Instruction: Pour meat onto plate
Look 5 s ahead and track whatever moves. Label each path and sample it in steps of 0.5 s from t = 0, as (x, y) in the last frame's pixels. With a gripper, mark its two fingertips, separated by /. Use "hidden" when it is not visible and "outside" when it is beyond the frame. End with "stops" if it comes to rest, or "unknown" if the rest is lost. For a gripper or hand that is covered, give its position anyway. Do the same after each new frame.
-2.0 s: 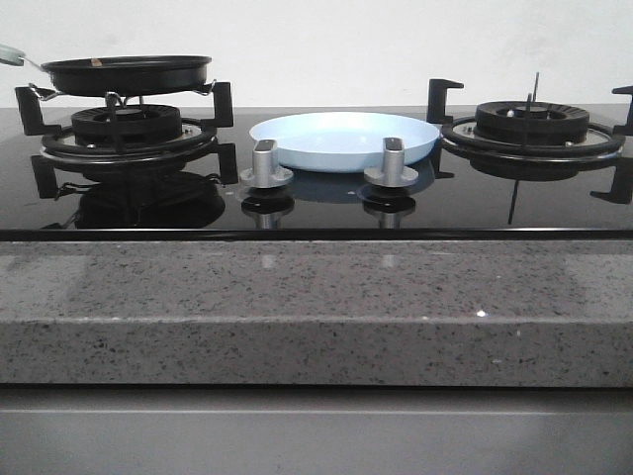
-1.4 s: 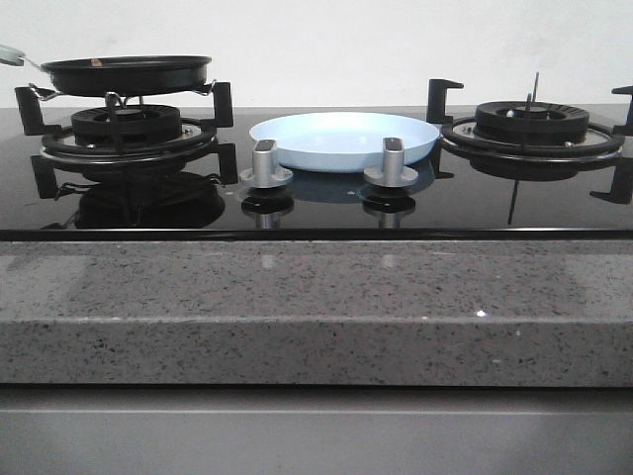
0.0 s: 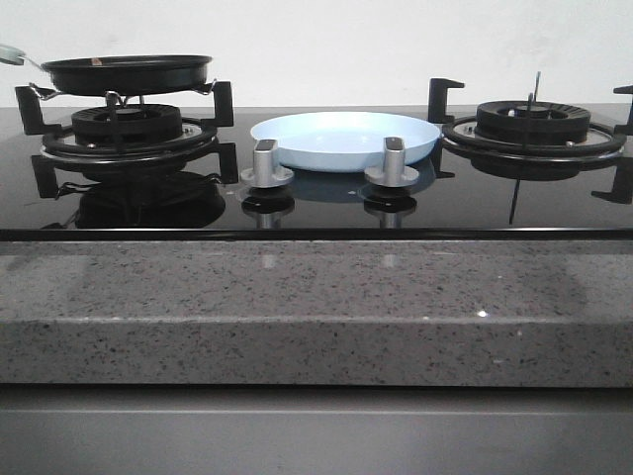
light blue plate: (345, 141) (345, 141) (345, 141) (345, 141) (345, 141) (345, 141) (345, 141) (345, 139) (347, 129) (331, 51) (324, 105)
robot's right gripper: outside outside outside outside outside (445, 33)/(489, 42) (412, 101)/(446, 106) (410, 128)/(439, 131) (421, 98)/(423, 99) (422, 23)/(424, 23) (430, 77)/(433, 77)

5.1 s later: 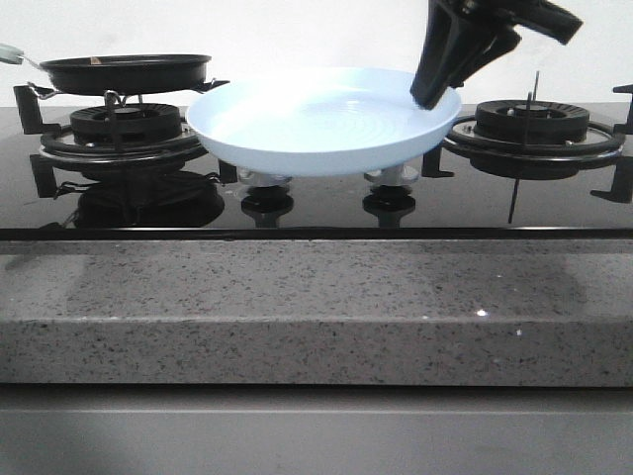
black frying pan: (125, 75) (125, 75) (125, 75) (125, 75) (125, 75) (125, 73) (137, 45) (192, 18) (259, 13) (266, 12) (281, 12)
brown meat pieces: (121, 71) (121, 71) (121, 71) (121, 71) (121, 71) (121, 70) (133, 42) (196, 17) (275, 23) (265, 34) (303, 95)
robot's left gripper: outside outside outside outside outside/(17, 11) outside/(5, 23) outside outside outside outside outside

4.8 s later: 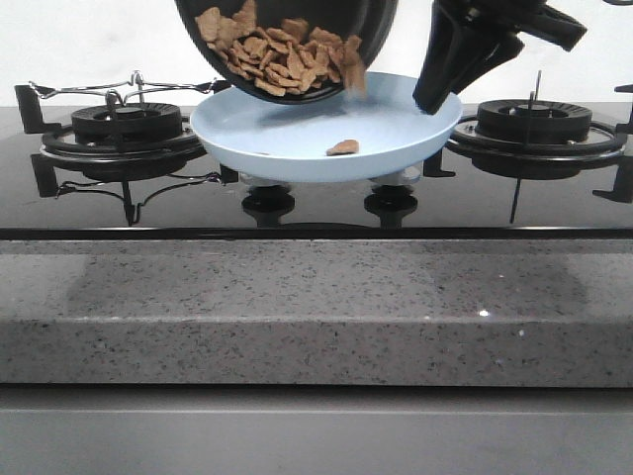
black frying pan: (285, 20) (275, 4) (265, 2) hidden (108, 56) (114, 66) (123, 73) stops
brown meat pieces: (283, 57) (322, 132) stops
robot's left gripper: outside outside outside outside outside outside outside (0, 68)/(11, 24) (19, 75)/(27, 44) (4, 1)/(4, 1) outside

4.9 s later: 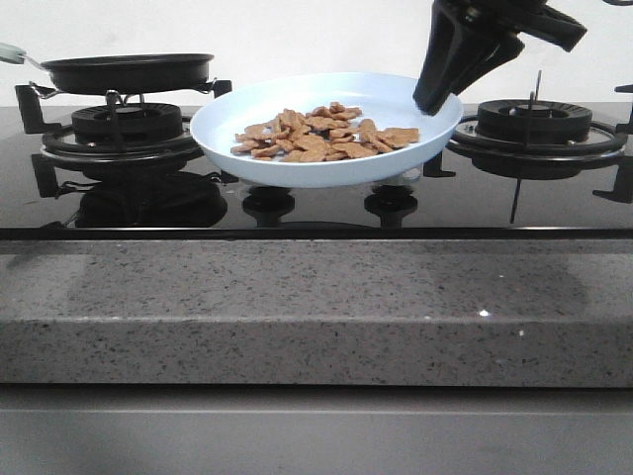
light blue plate: (326, 130) (326, 130) (326, 130) (321, 98) (320, 98) (322, 127) (318, 143) stops
brown meat pieces: (322, 135) (322, 135) (322, 135) (317, 103) (315, 101) (317, 127) (314, 143) stops
robot's right gripper: (429, 92)/(432, 93) (429, 92)/(432, 93) (429, 92)/(432, 93) (422, 81)/(425, 82) (412, 59)/(414, 60) (404, 102)/(407, 103) (403, 99)/(420, 107) (437, 55)/(437, 55) outside outside outside

